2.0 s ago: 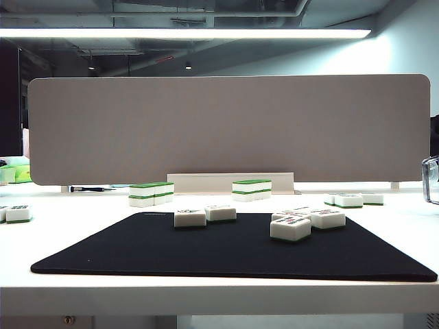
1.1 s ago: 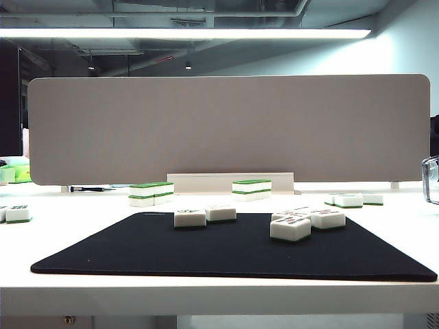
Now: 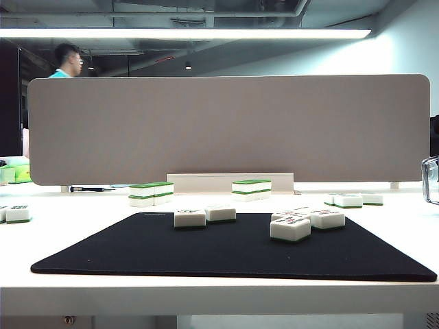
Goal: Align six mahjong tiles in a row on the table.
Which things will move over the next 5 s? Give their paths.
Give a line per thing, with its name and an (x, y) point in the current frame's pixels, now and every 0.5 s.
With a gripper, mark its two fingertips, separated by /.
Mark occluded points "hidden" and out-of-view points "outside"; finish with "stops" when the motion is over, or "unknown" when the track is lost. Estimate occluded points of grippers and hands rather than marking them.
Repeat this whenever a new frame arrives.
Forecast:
robot's left gripper: outside outside outside outside outside (4, 16)/(7, 14) (49, 42)/(52, 40) (103, 76)/(106, 74) (139, 92)/(141, 90) (144, 125)/(146, 124) (182, 171)/(186, 169)

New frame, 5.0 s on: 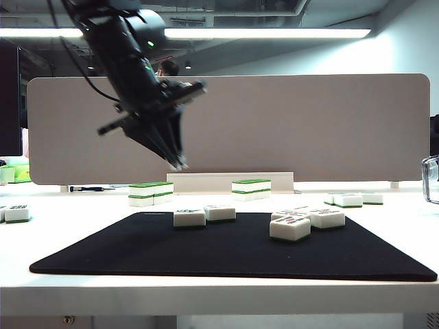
white and green mahjong tile: (190, 219) (190, 219) (190, 219) (197, 218) (191, 216) (175, 207) (178, 216) (181, 224) stops
robot's left gripper: (181, 169)/(184, 168) (164, 190)/(199, 180) (163, 218)/(200, 210) (179, 222)/(215, 216) (185, 218)/(208, 216) (173, 204)/(180, 211) (185, 203)/(182, 212) (193, 219)/(186, 233) (208, 189)/(230, 190) (250, 147)/(282, 144) (259, 137)/(291, 133)

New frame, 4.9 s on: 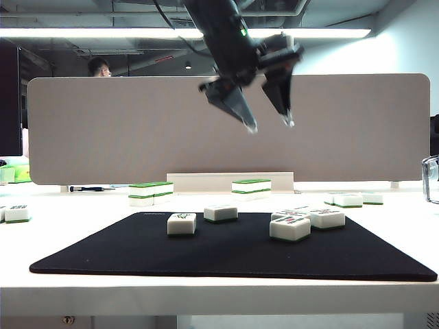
white and green mahjong tile: (182, 224) (182, 224) (182, 224) (182, 224) (182, 224) (182, 224) (182, 224) (182, 224) (174, 224) (170, 224) (169, 223)
white and green mahjong tile: (300, 215) (300, 215) (299, 215) (295, 215) (294, 215) (264, 176) (235, 178) (217, 211) (203, 219) (199, 218) (202, 221)
robot's left gripper: (257, 130)/(289, 125) (268, 192)/(301, 192) (284, 207)/(319, 208) (289, 210)/(310, 211) (291, 211)/(303, 212) (267, 165)/(280, 163) (222, 180)/(236, 178) (207, 220)/(223, 220) (196, 219)/(211, 220) (192, 218)/(207, 219) (194, 227)/(218, 229)

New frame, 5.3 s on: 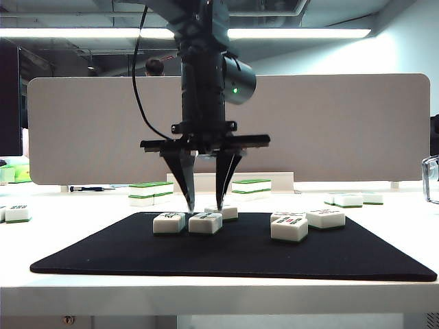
white and green mahjong tile: (169, 223) (166, 223) (161, 223) stops
white and green mahjong tile: (205, 223) (199, 223) (190, 223) stops
robot's left gripper: (194, 212)/(218, 213) (228, 211)/(244, 212) (216, 220)/(231, 222) (203, 218)/(217, 221) (193, 142)/(206, 143) (160, 58)/(173, 57) (118, 70)/(130, 73) (172, 106)/(181, 109) (209, 135)/(218, 137) (204, 191)/(228, 203) (214, 212)/(235, 222)

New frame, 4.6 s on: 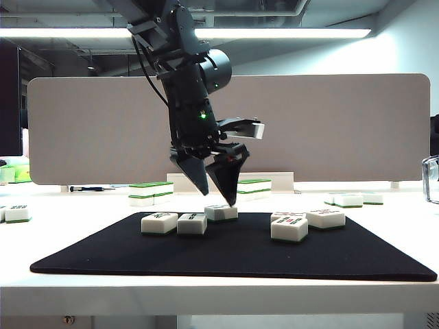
white and green mahjong tile: (159, 223) (159, 223) (159, 223) (159, 223) (159, 223) (154, 223) (153, 223) (153, 223) (145, 222) (136, 222) (133, 222)
white and green mahjong tile: (221, 214) (223, 214) (227, 198) (229, 200) (212, 218) (209, 225) (211, 225) (211, 225) (198, 224) (186, 222) (183, 222)
white and green mahjong tile: (192, 224) (192, 224) (192, 224) (192, 224) (184, 224) (179, 223) (179, 223) (179, 223) (171, 222) (162, 222) (159, 222)
robot's left gripper: (208, 193)/(232, 204) (215, 214)/(234, 224) (216, 200)/(230, 202) (224, 207)/(244, 207) (206, 226)/(227, 228) (194, 224)/(229, 229) (215, 196)/(237, 196) (235, 227)/(246, 228) (216, 224)/(227, 226) (206, 220)/(216, 222) (225, 204)/(236, 204)

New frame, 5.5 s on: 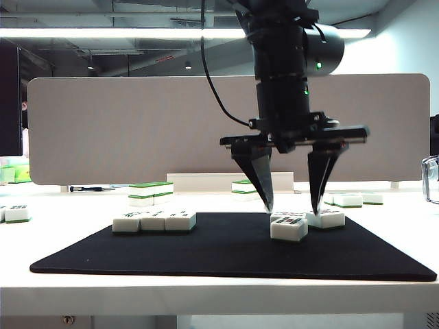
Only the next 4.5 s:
white and green mahjong tile: (289, 230) (284, 229) (236, 225) (209, 221) stops
white and green mahjong tile: (288, 222) (288, 222) (288, 222) (288, 222) (288, 222) (288, 222) (278, 222) (263, 222) (247, 221) (250, 224)
robot's left gripper: (272, 206)/(314, 211) (277, 229)/(299, 234) (230, 226)/(247, 230) (203, 223)/(221, 225) (220, 191)/(244, 193) (292, 191)/(307, 203) (289, 220)/(296, 235) (268, 222)/(281, 228) (239, 222)/(261, 226) (245, 190)/(283, 193)

